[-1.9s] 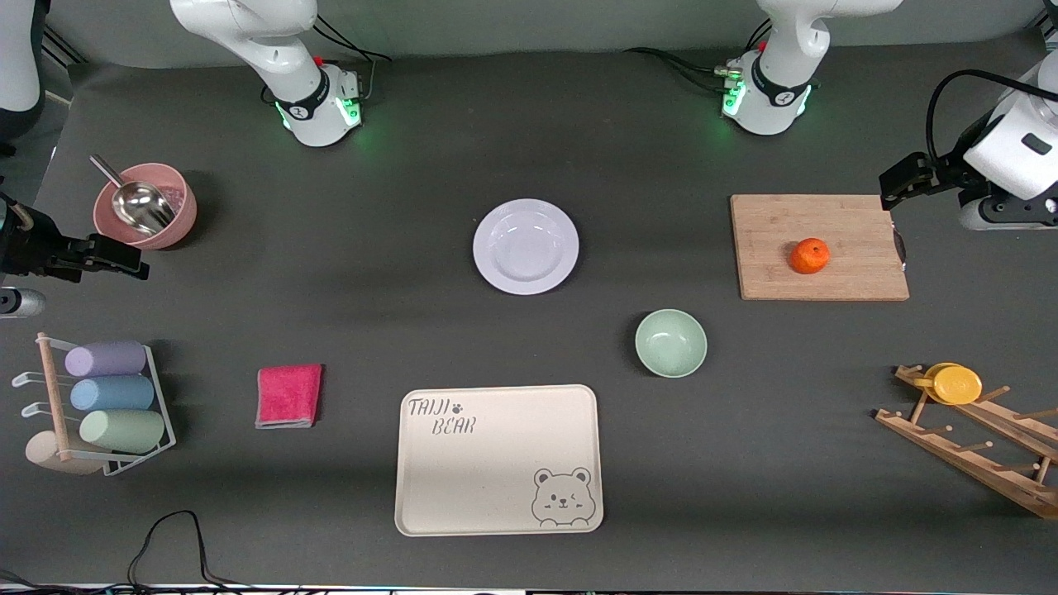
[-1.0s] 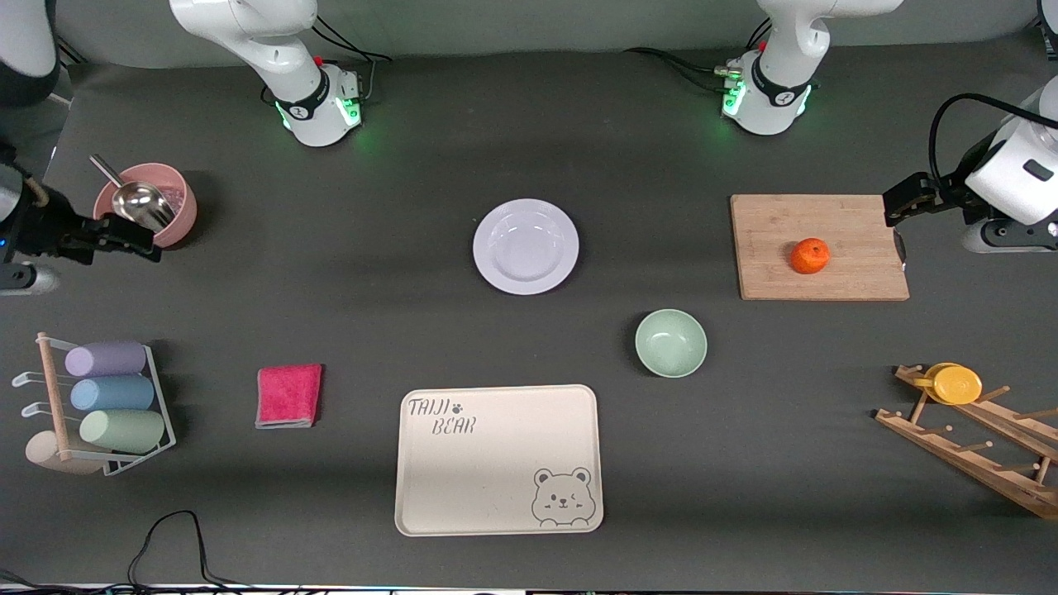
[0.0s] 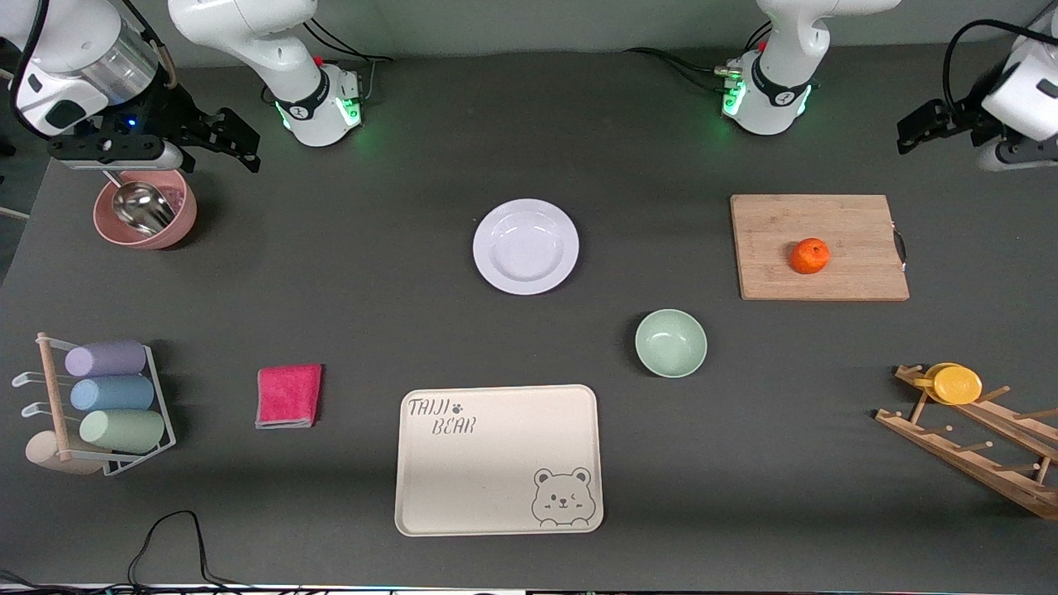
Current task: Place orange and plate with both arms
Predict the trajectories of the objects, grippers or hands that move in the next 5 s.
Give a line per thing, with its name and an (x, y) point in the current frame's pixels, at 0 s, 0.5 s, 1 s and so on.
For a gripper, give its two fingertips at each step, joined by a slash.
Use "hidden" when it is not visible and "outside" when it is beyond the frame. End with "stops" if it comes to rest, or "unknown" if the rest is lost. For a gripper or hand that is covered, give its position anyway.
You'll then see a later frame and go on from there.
orange: (810, 256) (810, 256) (810, 256) (810, 256) (810, 256) (810, 259) (853, 223) (739, 224) (626, 226) (549, 233) (528, 249)
robot's left gripper: (903, 150)/(972, 143) (860, 176)/(920, 170) (811, 211)/(860, 208) (788, 247)/(831, 243) (785, 254)/(824, 251) (792, 258)/(822, 256) (833, 216)/(872, 213) (821, 170)/(865, 168) (603, 208)/(642, 199) (508, 232)/(540, 222) (500, 251)/(531, 242)
robot's right gripper: (195, 168)/(255, 168) (255, 178)/(303, 172) (318, 192)/(353, 179) (374, 212)/(394, 194) (407, 240)/(417, 223) (420, 250)/(427, 233) (424, 253)/(430, 237) (428, 251)/(432, 240) stops

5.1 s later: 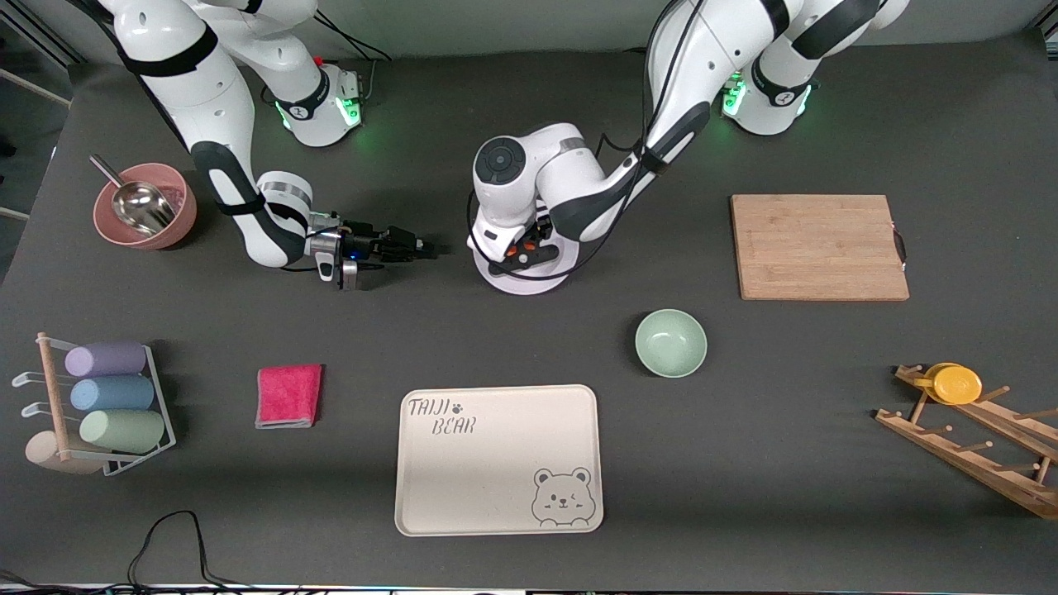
orange: (524, 253) (527, 255) (530, 257) (531, 258) (531, 258) (531, 259) (533, 262) (534, 264) (517, 262) (507, 300) (506, 370)
pale lavender plate: (526, 246) (526, 246) (526, 246) (526, 246) (526, 246) (526, 248) (528, 250) (529, 253) (511, 249) (502, 285) (502, 354)
robot's left gripper: (500, 254)/(530, 245) (506, 255)/(535, 247) (503, 259)/(543, 246) (568, 296)/(614, 277) (728, 315)/(785, 295) (877, 277)/(943, 264) (949, 244)/(1017, 236) (893, 251)/(955, 249) stops
robot's right gripper: (431, 253)/(434, 248) (431, 253)/(434, 248) (431, 253)/(434, 248) (436, 257)/(438, 251) (463, 260)/(466, 254) (477, 261)/(479, 255) (487, 261)/(490, 256) (490, 263)/(490, 263) (470, 262)/(470, 261) (456, 285)/(456, 285) (454, 384)/(455, 383)

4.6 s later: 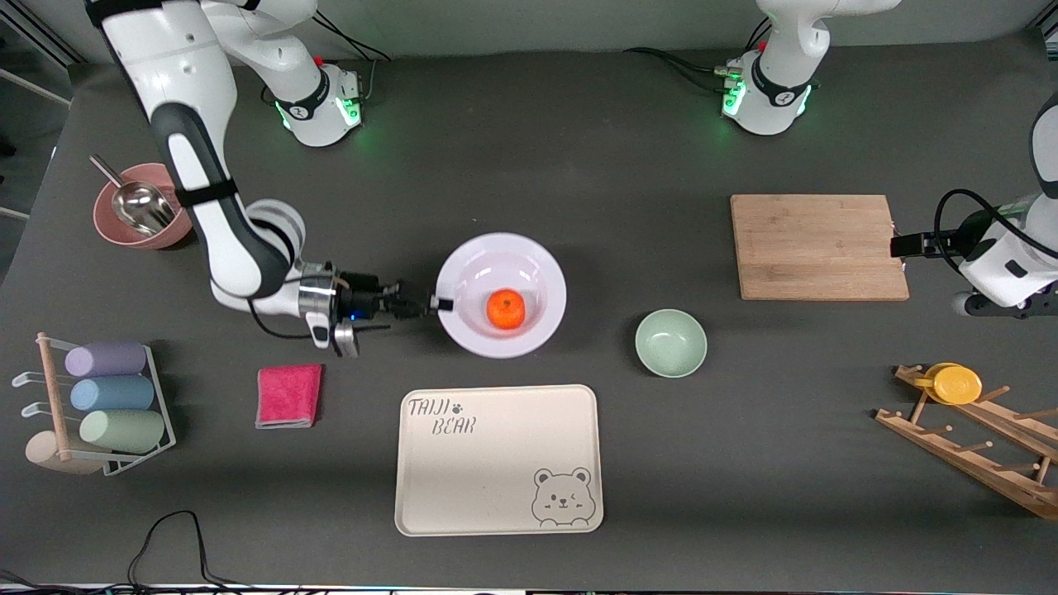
orange: (506, 309) (506, 384) (506, 460) (508, 452) (506, 444) (503, 442) (495, 440) stops
pale lavender plate: (501, 294) (502, 369) (503, 443) (503, 437) (501, 429) (498, 427) (490, 426) stops
robot's left gripper: (895, 250)/(957, 248) (893, 249)/(955, 247) (894, 246)/(956, 244) (895, 246)/(956, 244) (896, 246)/(958, 244) (897, 246)/(958, 244) (900, 246)/(961, 245) (900, 247)/(961, 245) (901, 246)/(962, 244) (908, 249)/(971, 247) (943, 220)/(1011, 217)
robot's right gripper: (454, 303)/(454, 303) (455, 400)/(455, 400) (451, 455)/(451, 455) (456, 447)/(456, 447) (455, 440)/(456, 440) (454, 439)/(454, 439) (434, 439)/(441, 438) (408, 442)/(425, 439) (344, 422)/(371, 417) (212, 347)/(257, 340) (130, 293)/(185, 289)

